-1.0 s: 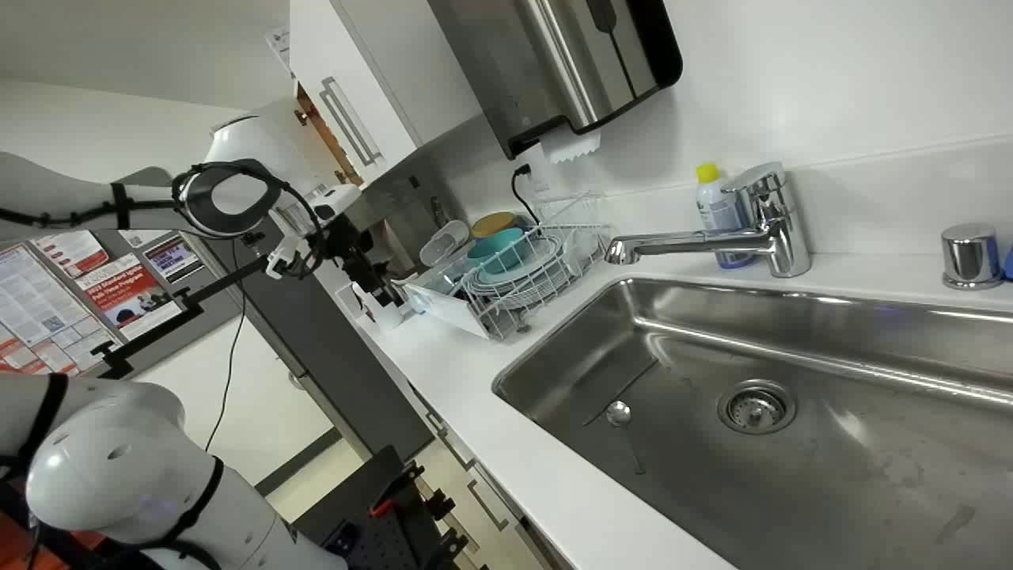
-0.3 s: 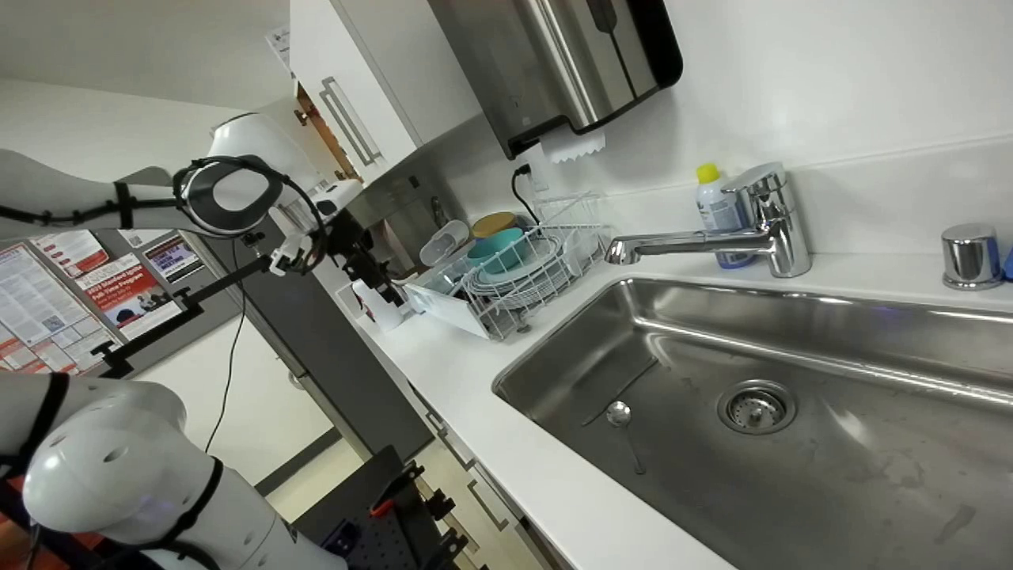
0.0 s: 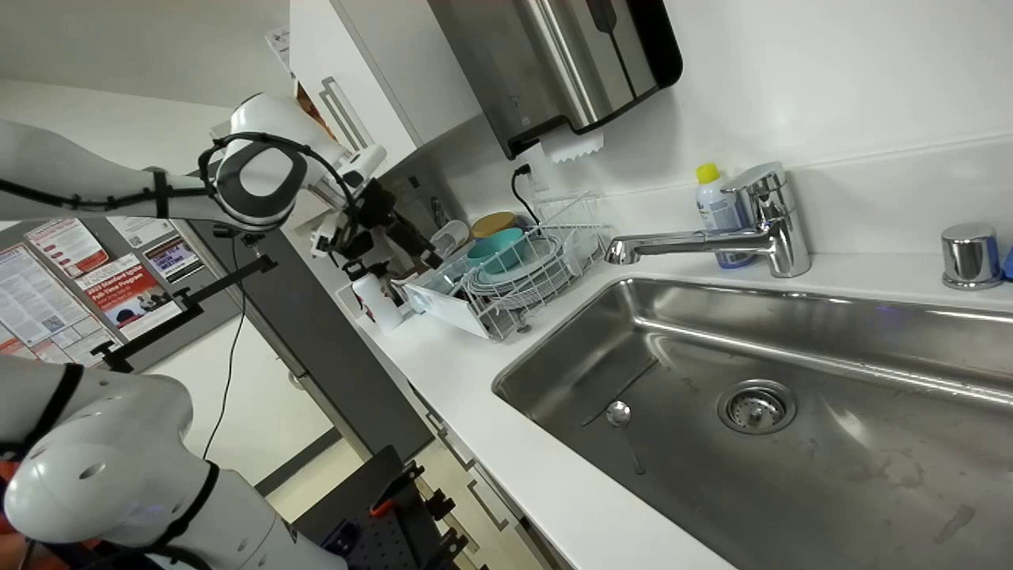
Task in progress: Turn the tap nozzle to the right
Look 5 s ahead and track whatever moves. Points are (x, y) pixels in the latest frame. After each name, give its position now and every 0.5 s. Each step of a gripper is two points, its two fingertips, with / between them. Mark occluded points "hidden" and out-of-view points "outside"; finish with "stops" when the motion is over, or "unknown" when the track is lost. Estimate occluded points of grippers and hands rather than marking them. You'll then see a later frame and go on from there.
gripper: (438, 264)/(430, 253) (493, 230)/(486, 221) (505, 220)/(498, 210) (549, 215)/(542, 206) (584, 232)/(574, 220) (611, 236)/(599, 223) (630, 240)/(615, 227) (638, 247)/(630, 239) (641, 248)/(634, 241) (654, 250)/(644, 245) (661, 252)/(649, 248)

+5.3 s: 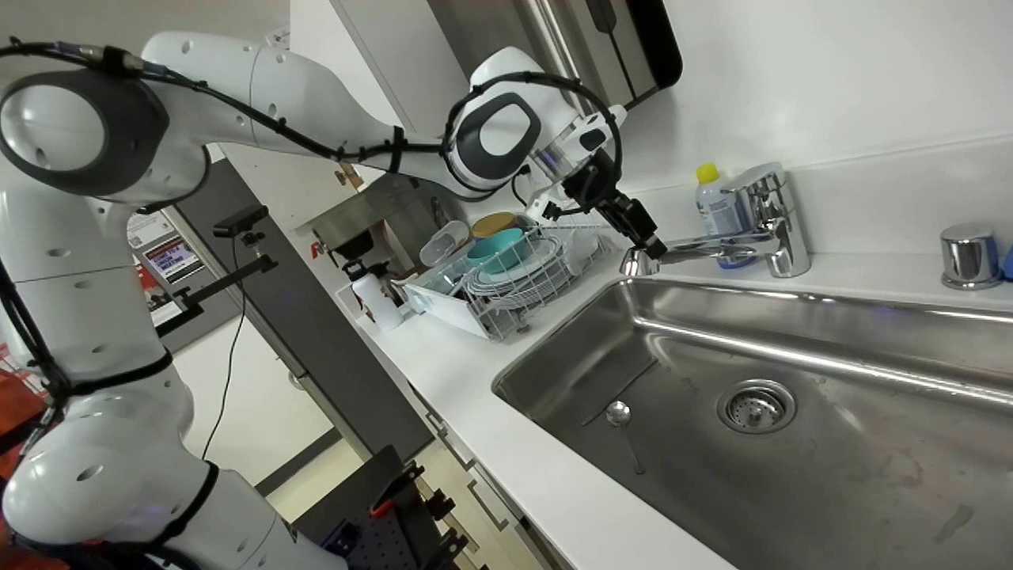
chrome tap spout: (696, 249) (702, 250) (711, 251) (725, 252) (730, 252) (735, 251) (744, 251) (754, 250) (765, 249) (775, 249) (779, 249)
gripper: (661, 252)/(649, 248) (669, 253)/(655, 250) (691, 255)/(671, 253) (721, 254)/(695, 254) (730, 253)/(702, 254) (745, 250)/(713, 252) (774, 246)/(737, 250) (780, 246)/(742, 249) (787, 246)/(742, 249) (842, 246)/(756, 244) (821, 207)/(741, 207)

